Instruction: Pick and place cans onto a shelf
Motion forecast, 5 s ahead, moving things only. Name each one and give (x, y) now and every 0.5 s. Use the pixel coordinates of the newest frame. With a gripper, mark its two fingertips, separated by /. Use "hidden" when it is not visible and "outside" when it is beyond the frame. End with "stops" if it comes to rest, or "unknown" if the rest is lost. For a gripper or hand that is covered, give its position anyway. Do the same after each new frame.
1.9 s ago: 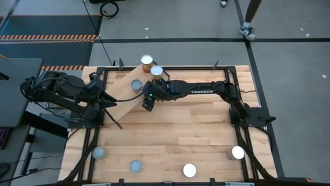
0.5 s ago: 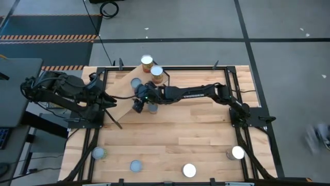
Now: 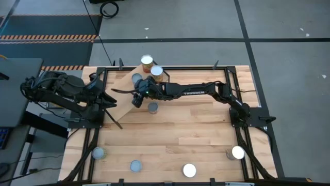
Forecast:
small orange-labelled can: (153, 108) (153, 108) (153, 108) (153, 108) (153, 108) (152, 110) (151, 108) (145, 93) (142, 88) stops
robot's right gripper: (132, 93)/(136, 86) (149, 121)/(152, 112) (152, 118)/(157, 107) (149, 114)/(153, 103) (149, 113)/(154, 102) (149, 112)/(153, 103) (148, 115)/(152, 106) (139, 94)/(146, 86) (138, 89)/(145, 82) (137, 87)/(145, 80) (139, 90)/(146, 83)

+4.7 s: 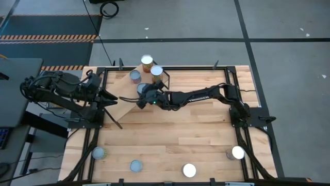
robot's left gripper: (118, 99)/(117, 102) (118, 99)/(117, 102) (118, 99)/(118, 102) (119, 99)/(118, 103) (119, 99)/(119, 103) (119, 99)/(119, 103) (119, 101)/(118, 105) (121, 130)/(119, 134) (114, 160)/(113, 164) (99, 157)/(99, 170) (92, 150)/(95, 163)
robot's right gripper: (138, 91)/(145, 84) (138, 89)/(147, 81) (136, 84)/(146, 75) (140, 105)/(146, 94) (130, 103)/(137, 93) (133, 99)/(141, 90) (133, 98)/(141, 87) (148, 135)/(148, 119) (153, 154)/(153, 138) (154, 155)/(153, 139) (152, 151)/(153, 135)

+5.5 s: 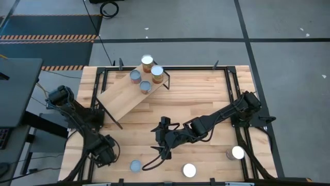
green-labelled can: hidden hidden hidden hidden (118, 81) (119, 83) (120, 87) stops
robot's left gripper: (94, 148)/(98, 160) (99, 147)/(102, 157) (101, 153)/(104, 163) (119, 105)/(125, 115) (118, 81)/(125, 87) (118, 80)/(124, 86) (117, 85)/(126, 92) (119, 79)/(129, 85) (126, 95)/(134, 104) (123, 141)/(128, 155) (127, 167)/(125, 183)
robot's right gripper: (151, 147)/(151, 132) (154, 146)/(154, 131) (165, 139)/(165, 124) (167, 121)/(168, 106) (167, 87)/(172, 74) (169, 74)/(174, 62) (174, 74)/(178, 61) (179, 76)/(182, 63) (182, 81)/(183, 68) (188, 97)/(188, 83) (197, 131)/(196, 116)

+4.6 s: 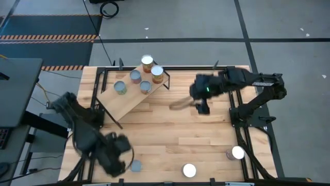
can with patterned label: (136, 166) hidden hidden hidden hidden hidden hidden hidden (132, 94) stops
robot's left gripper: (122, 150)/(125, 165) (130, 165)/(128, 181) (129, 160)/(126, 175) (137, 160)/(135, 174) (144, 164)/(144, 178) (140, 159)/(139, 170) (133, 112)/(139, 121) (128, 94)/(136, 99) stops
robot's right gripper: (190, 106)/(189, 92) (198, 133)/(198, 117) (198, 133)/(198, 118) (198, 133)/(198, 118) (198, 134)/(199, 119) (196, 134)/(197, 119) (185, 117)/(187, 103) (182, 108)/(183, 93) (182, 107)/(184, 93) (183, 106)/(185, 91) (183, 101)/(185, 87)

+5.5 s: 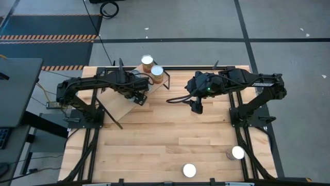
robot's left gripper: (129, 94)/(137, 99) (128, 91)/(140, 98) (134, 84)/(145, 90) (138, 93)/(139, 94) (134, 94)/(134, 94) (133, 93)/(133, 93) (138, 88)/(138, 88) (146, 87)/(146, 87) stops

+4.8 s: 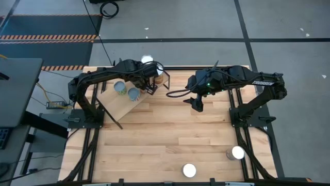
robot's left gripper: (144, 85)/(144, 85) (145, 84)/(145, 84) (145, 84)/(145, 84) (143, 82)/(143, 82) (135, 76)/(135, 76) (135, 75)/(135, 75) (134, 73)/(135, 73) (121, 86)/(121, 86) (121, 89)/(121, 89) (120, 85)/(120, 85) (122, 81)/(122, 81)
robot's right gripper: (183, 102)/(185, 88) (183, 102)/(185, 88) (184, 102)/(185, 89) (183, 101)/(185, 88) (182, 98)/(184, 85) (182, 96)/(184, 83) (182, 96)/(184, 83) (179, 95)/(181, 81) stops

